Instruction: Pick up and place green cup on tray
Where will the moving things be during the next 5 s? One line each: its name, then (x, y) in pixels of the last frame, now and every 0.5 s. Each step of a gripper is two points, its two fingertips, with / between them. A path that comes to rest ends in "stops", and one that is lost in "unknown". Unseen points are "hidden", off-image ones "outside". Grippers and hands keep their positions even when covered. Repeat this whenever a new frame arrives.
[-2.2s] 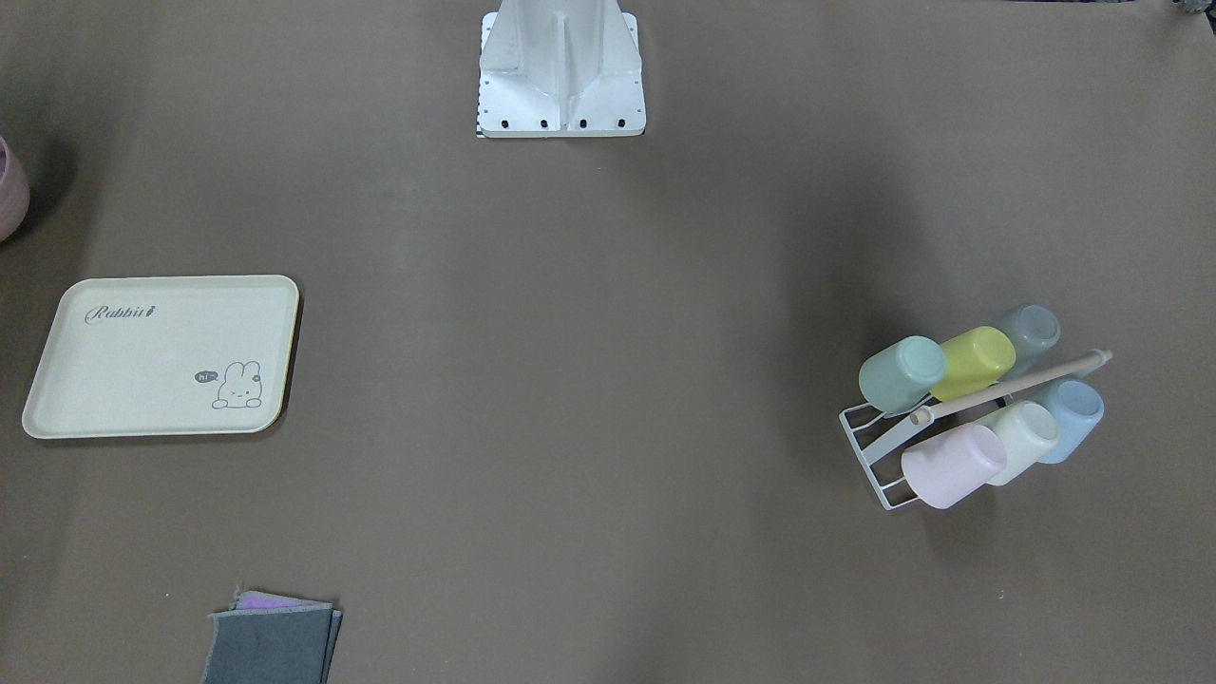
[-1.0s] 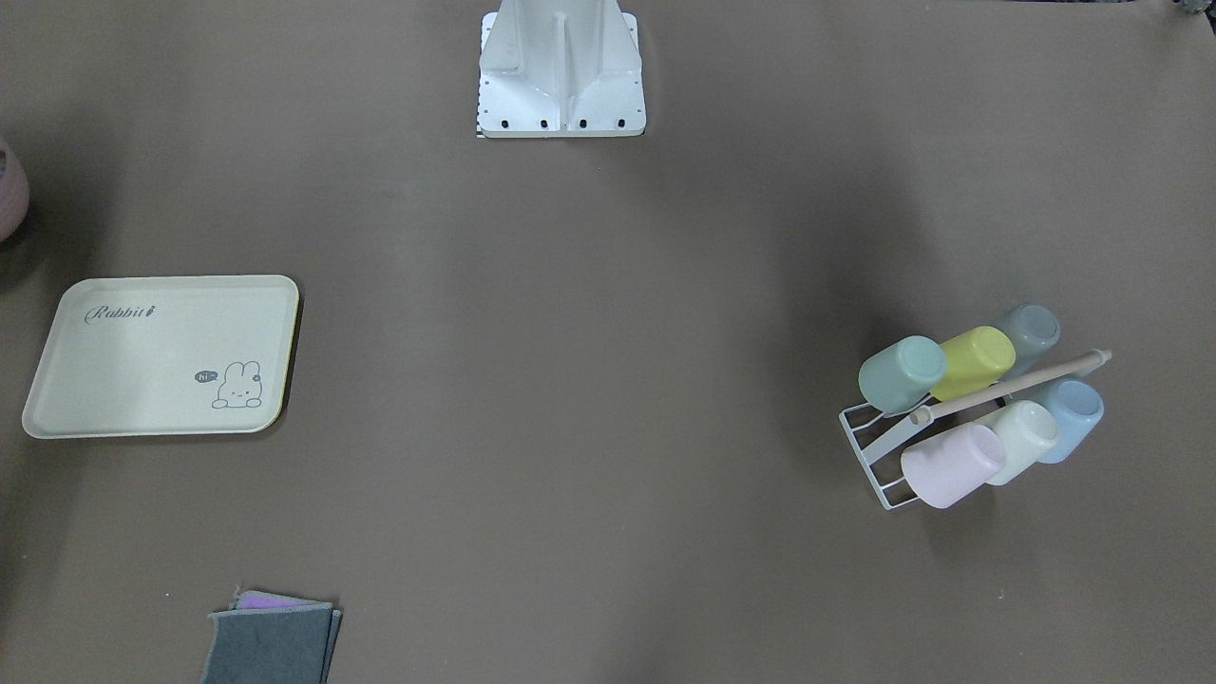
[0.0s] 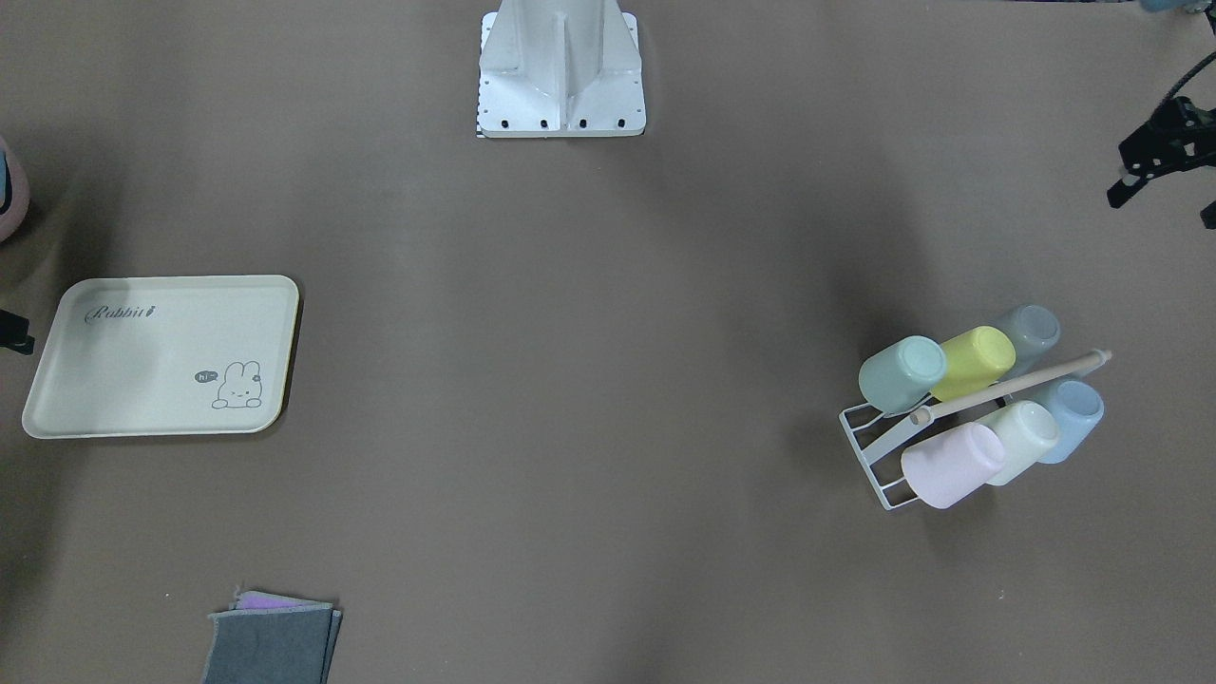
robot's left gripper: (1199, 225)/(1112, 205) (1044, 213)/(957, 178) (942, 228)/(872, 187) (887, 262)/(854, 226) (852, 320)/(865, 293) (866, 335)/(902, 309) (866, 344)/(910, 314) (855, 361)/(903, 330) (860, 369)/(912, 336) (865, 374)/(919, 340) (864, 383)/(919, 349)
robot's right gripper: (20, 341)/outside (61, 342)/outside (66, 341)/outside (61, 338)/(4, 336) (53, 339)/(12, 337) (51, 342)/(17, 340) (46, 344)/(25, 343) (39, 345)/(34, 344) (41, 347)/(36, 347) (40, 343)/(36, 343) (34, 336)/(30, 336)

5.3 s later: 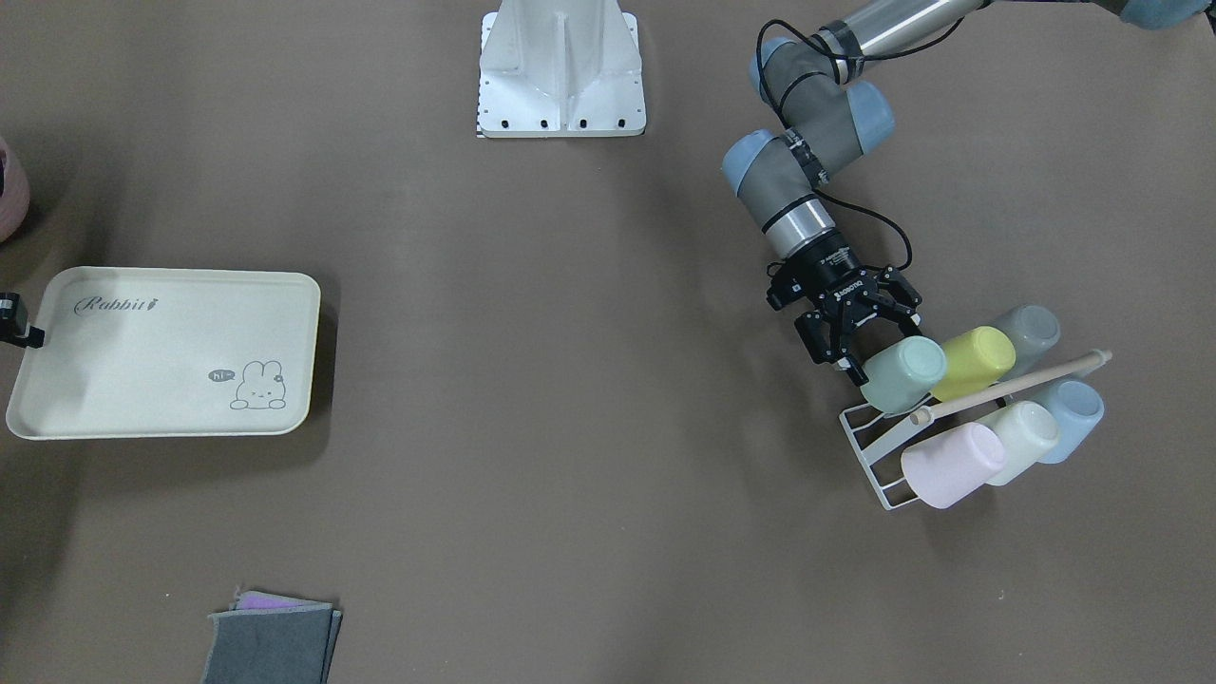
green cup: (903, 372) (904, 372) (906, 372) (925, 360) (961, 334) (997, 310) (953, 299) (904, 287) (801, 259) (698, 232) (630, 249)
white rabbit tray: (165, 352) (261, 354) (356, 356) (440, 349) (513, 333) (585, 317) (600, 322) (614, 327) stops
robot's left gripper: (874, 391)/(928, 356) (888, 401)/(941, 364) (883, 406)/(937, 369) (900, 408)/(940, 380) (941, 393)/(981, 365) (1002, 332)/(1045, 309) (995, 300)/(1022, 301) (905, 304)/(902, 319) (777, 282)/(744, 280) (665, 257)/(634, 235) (602, 286)/(574, 251)
robot's right gripper: (30, 332)/(26, 333) (62, 351)/(58, 352) (195, 351)/(192, 352) (326, 330)/(322, 331) (418, 316)/(415, 317) (480, 304)/(477, 304) (505, 302)/(501, 302) (510, 309)/(477, 312) (427, 335)/(361, 346) (278, 306)/(208, 323) (121, 280)/(46, 299)

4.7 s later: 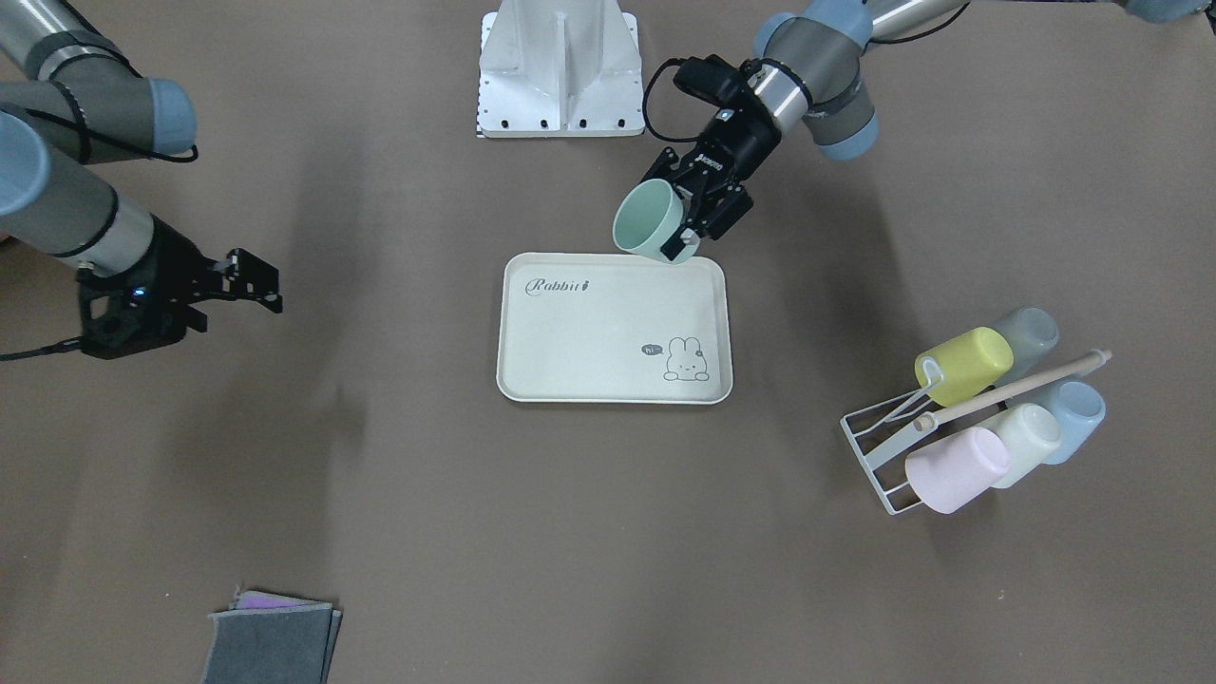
green cup: (656, 220) (613, 270) (600, 296) (591, 318) (586, 314) stops
robot's left gripper: (621, 266)/(593, 237) (609, 305)/(580, 268) (606, 341)/(575, 305) (599, 350)/(568, 314) (588, 343)/(559, 307) (585, 340)/(557, 304) (585, 333)/(558, 298) (590, 334)/(560, 294) (601, 332)/(566, 286) (607, 306)/(568, 254) (649, 324)/(594, 275)
robot's right gripper: (221, 291)/(150, 308) (44, 271)/outside outside outside outside outside stops

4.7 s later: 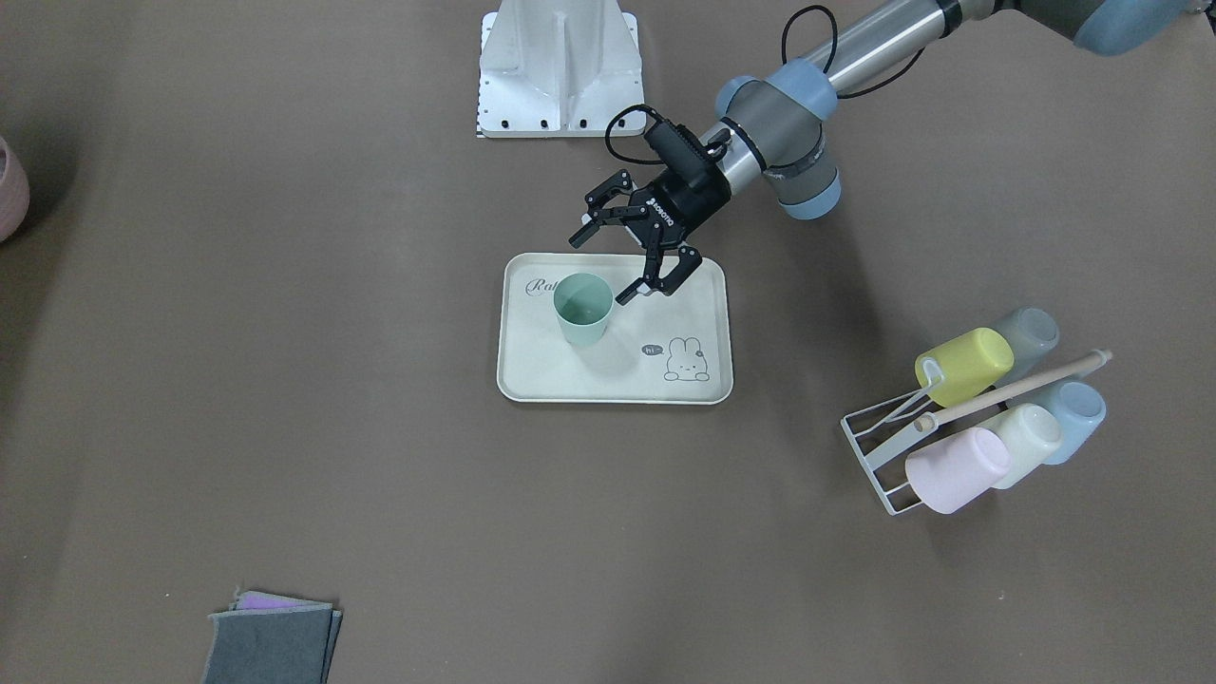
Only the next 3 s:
robot's left gripper: (614, 302)/(571, 249) (694, 356)/(630, 313) (954, 459)/(852, 431) outside/(1166, 432) outside outside outside

